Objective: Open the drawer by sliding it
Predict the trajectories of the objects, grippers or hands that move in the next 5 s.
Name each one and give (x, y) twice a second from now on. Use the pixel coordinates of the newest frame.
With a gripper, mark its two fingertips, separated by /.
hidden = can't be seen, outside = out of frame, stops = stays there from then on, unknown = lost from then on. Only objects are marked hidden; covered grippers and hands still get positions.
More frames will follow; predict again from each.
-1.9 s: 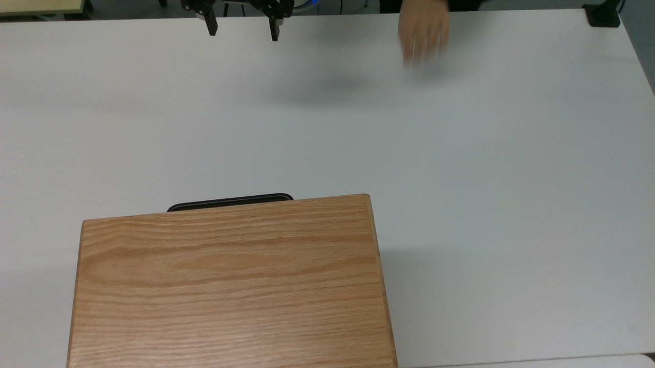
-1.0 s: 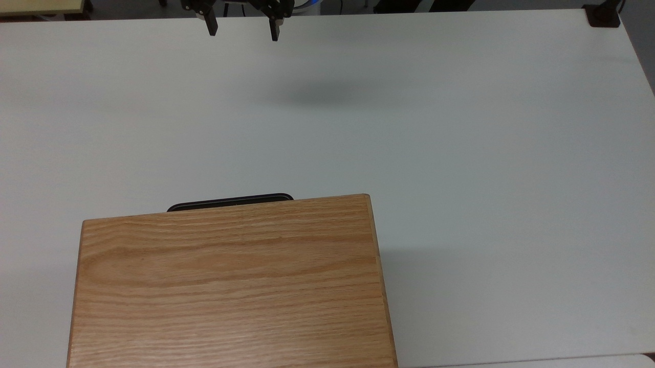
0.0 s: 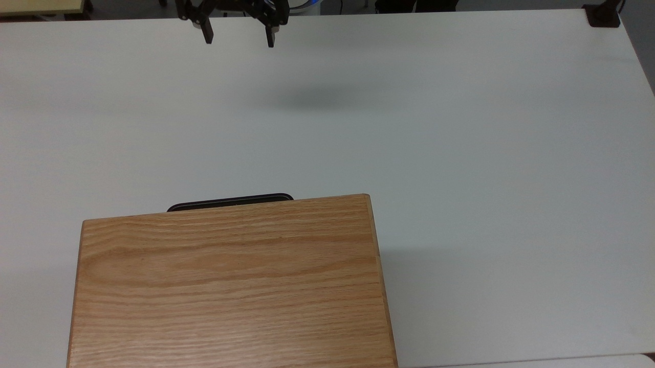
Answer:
gripper: (214, 39)/(269, 42) (205, 47)/(261, 50) (203, 75)/(246, 88) (209, 79)/(241, 90) (199, 72)/(246, 90) (200, 76)/(244, 95) (200, 76)/(244, 95) (200, 79)/(233, 103) (190, 120)/(212, 149) (187, 128)/(208, 158) (189, 119)/(214, 148)

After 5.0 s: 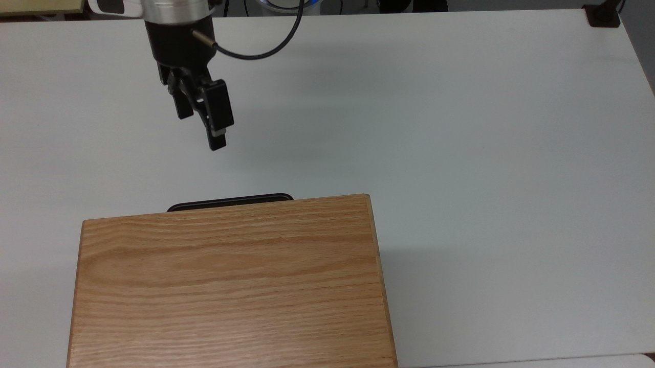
wooden drawer with black handle: (232, 280) (232, 280) (232, 280) (232, 280) (232, 280) (232, 280) (232, 278) (232, 269) (232, 237) (231, 206) (229, 186)
gripper: (189, 117)/(216, 146) (198, 106)/(219, 137) (209, 142)/(212, 168) (211, 167)/(210, 190) (214, 186)/(213, 204) (212, 190)/(211, 207) (215, 203)/(214, 210) (214, 196)/(214, 202) (214, 161)/(215, 168) (212, 133)/(215, 140) (209, 114)/(213, 120)

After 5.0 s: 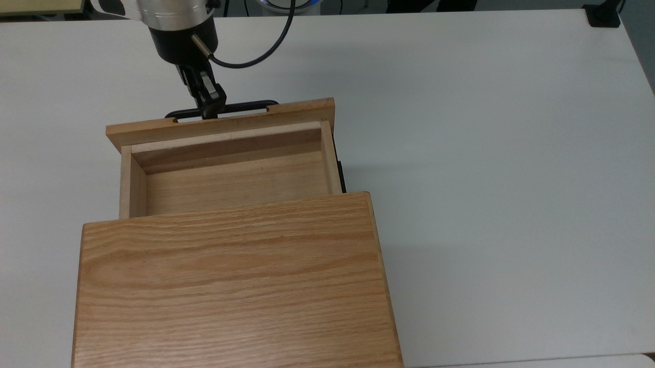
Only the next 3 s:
wooden drawer with black handle: (229, 184) (230, 169) (229, 159) stops
wooden cabinet: (234, 288) (248, 288) stops
gripper: (208, 113)/(212, 119) (201, 99)/(206, 105) (201, 75)/(216, 87) (180, 36)/(221, 63) (151, 8)/(202, 23) outside/(195, 8) (168, 10)/(223, 19)

